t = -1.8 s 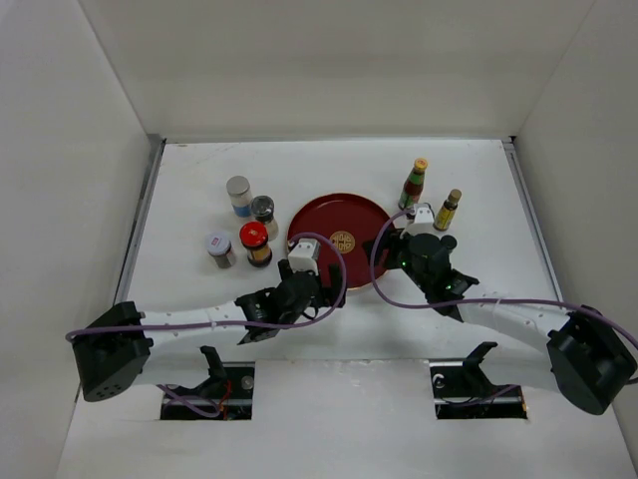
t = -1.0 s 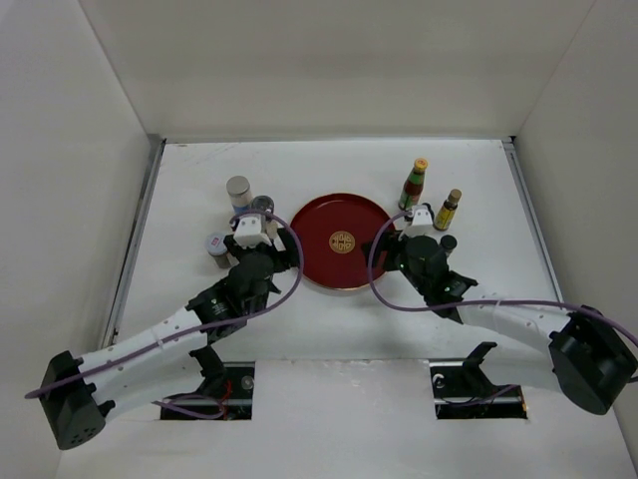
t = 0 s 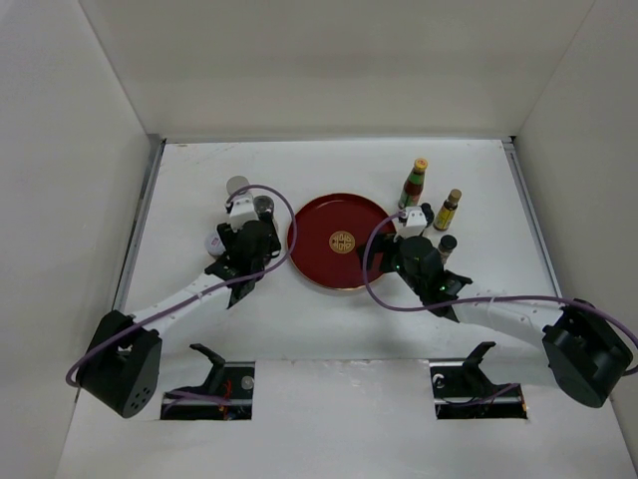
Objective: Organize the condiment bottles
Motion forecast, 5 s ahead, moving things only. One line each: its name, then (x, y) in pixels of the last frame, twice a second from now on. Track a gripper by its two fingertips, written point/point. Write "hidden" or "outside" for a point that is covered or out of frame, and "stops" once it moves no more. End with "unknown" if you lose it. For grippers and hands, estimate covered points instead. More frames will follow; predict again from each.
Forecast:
red-lidded sauce jar: hidden hidden (318, 215) (333, 201) stops
white bottle with black cap: (419, 225) (419, 225) (419, 225) (419, 225) (419, 225) (419, 225) (419, 225) (393, 203) (366, 200) (359, 204) (359, 204)
robot's left gripper: (244, 238)/(267, 231) (259, 231)/(283, 227) (309, 198)/(331, 197) (320, 183)/(346, 182) (302, 211)/(335, 210) (280, 246)/(309, 246) (284, 249)/(312, 249) (277, 247)/(304, 244) (272, 246)/(299, 242) (268, 246)/(295, 241) (250, 220)/(280, 208)
robot's right gripper: (357, 247)/(387, 244) (360, 244)/(390, 241) (370, 236)/(400, 236) (372, 234)/(401, 234) (389, 226)/(408, 228) (408, 211)/(441, 218) (405, 216)/(435, 220) (395, 203)/(419, 204) (355, 192)/(377, 192) (348, 192)/(380, 193) (384, 207)/(417, 212)

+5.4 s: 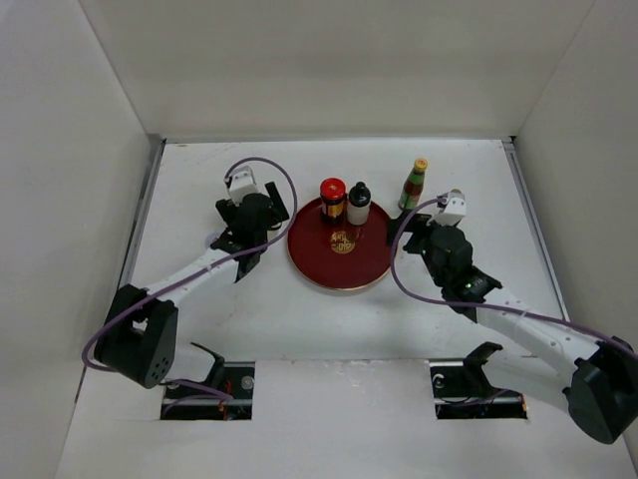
salt grinder with dark clear top: (264, 217) hidden hidden (309, 218) (309, 218) (309, 218) (309, 218) (309, 218) hidden (309, 218) (309, 218)
tall shaker with blue label: hidden (240, 200) (240, 200) (240, 200) (240, 200) hidden hidden (265, 200) (336, 227) stops
robot's left gripper: (246, 213)/(275, 202) (257, 208)/(275, 203) (284, 197)/(305, 194) (301, 207)/(321, 206) (282, 198)/(315, 192) (229, 200)/(259, 187) (231, 191)/(248, 183) (242, 181)/(263, 174) (328, 213)/(349, 216) (327, 206)/(347, 207) (322, 204)/(357, 207)
robot's right gripper: (387, 220)/(419, 223) (384, 219)/(416, 222) (383, 220)/(414, 222) (383, 220)/(414, 222) (383, 219)/(414, 222) (383, 219)/(414, 222) (382, 220)/(413, 222) (381, 220)/(412, 223) (400, 215)/(430, 222) stops

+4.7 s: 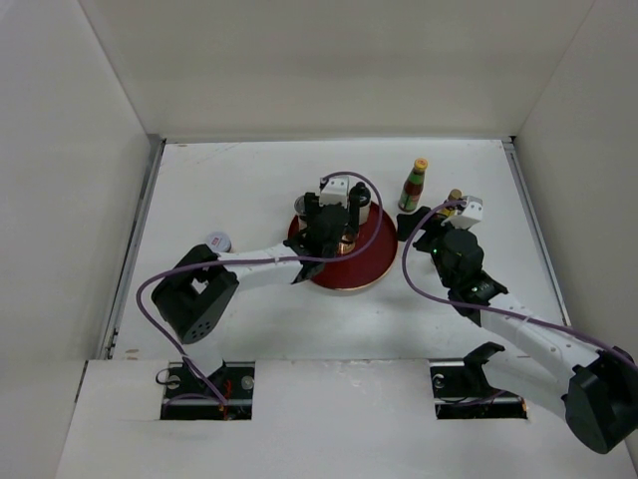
short jar with white lid: (220, 250) (220, 250) hidden hidden hidden hidden hidden (310, 246) stops
robot's left gripper: (326, 206)/(351, 208) (286, 204)/(323, 202) (210, 248)/(240, 231) (211, 250)/(235, 235) (215, 247)/(232, 235) (247, 245)/(267, 238) (297, 235)/(318, 232) (298, 240)/(326, 237) (277, 238)/(308, 232) (274, 247)/(304, 242) (275, 247)/(305, 241)
robot's right gripper: (400, 214)/(429, 222) (400, 214)/(429, 221) (398, 216)/(427, 223) (396, 217)/(426, 224) (396, 217)/(426, 224) (396, 217)/(426, 224) (396, 217)/(426, 224) (406, 213)/(424, 216) (408, 167)/(441, 175) (411, 163)/(430, 166) (422, 159)/(436, 161)

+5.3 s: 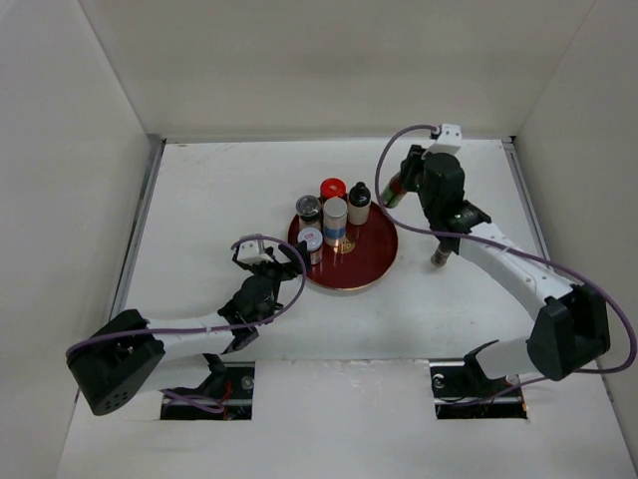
green-labelled sauce bottle with yellow cap: (400, 184) (367, 215) (358, 220) stops
small black-capped spice jar: (444, 250) (444, 250) hidden (444, 250) hidden hidden hidden hidden (341, 256) stops
small yellow-labelled bottle: hidden (447, 211) (447, 211) (447, 211) (447, 211) (447, 211) (447, 211) (447, 211) (447, 211) (440, 210) (411, 205)
robot's left gripper: (274, 247)/(304, 241) (273, 246)/(303, 240) (274, 247)/(304, 240) (275, 247)/(305, 241) (276, 247)/(306, 241) (275, 246)/(304, 240) (271, 245)/(300, 237) (269, 245)/(297, 237) (246, 245)/(273, 231) (236, 253)/(260, 234) (236, 254)/(259, 235)
robot's right gripper: (403, 161)/(417, 163) (363, 193)/(376, 192) (349, 191)/(379, 189) (432, 206)/(466, 220) (436, 235)/(457, 244) (408, 228)/(425, 232) (335, 246)/(351, 244) (341, 235)/(372, 232) (443, 188)/(476, 203) (447, 194)/(458, 198) (424, 185)/(437, 187)

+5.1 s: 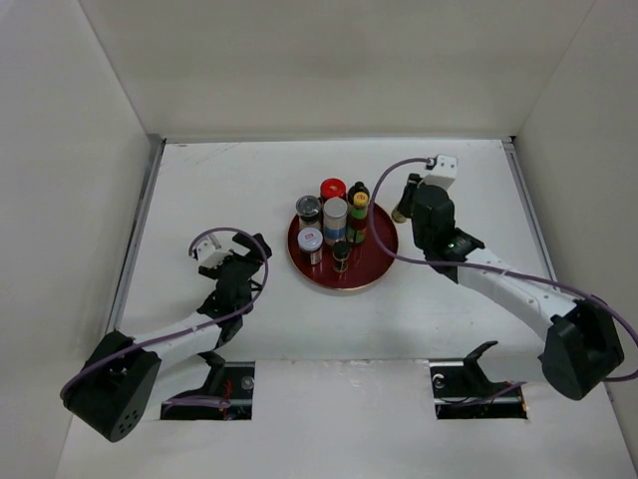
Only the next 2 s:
small yellow-labelled bottle: (406, 205) (379, 224) stops
robot's left gripper: (235, 254)/(258, 234) (235, 256)/(258, 237) (236, 258)/(258, 239) (233, 258)/(257, 238) (228, 266)/(254, 246)
robot's right gripper: (407, 187)/(419, 189) (372, 215)/(385, 216) (384, 202)/(418, 207) (441, 222)/(465, 241) (440, 218)/(459, 239)

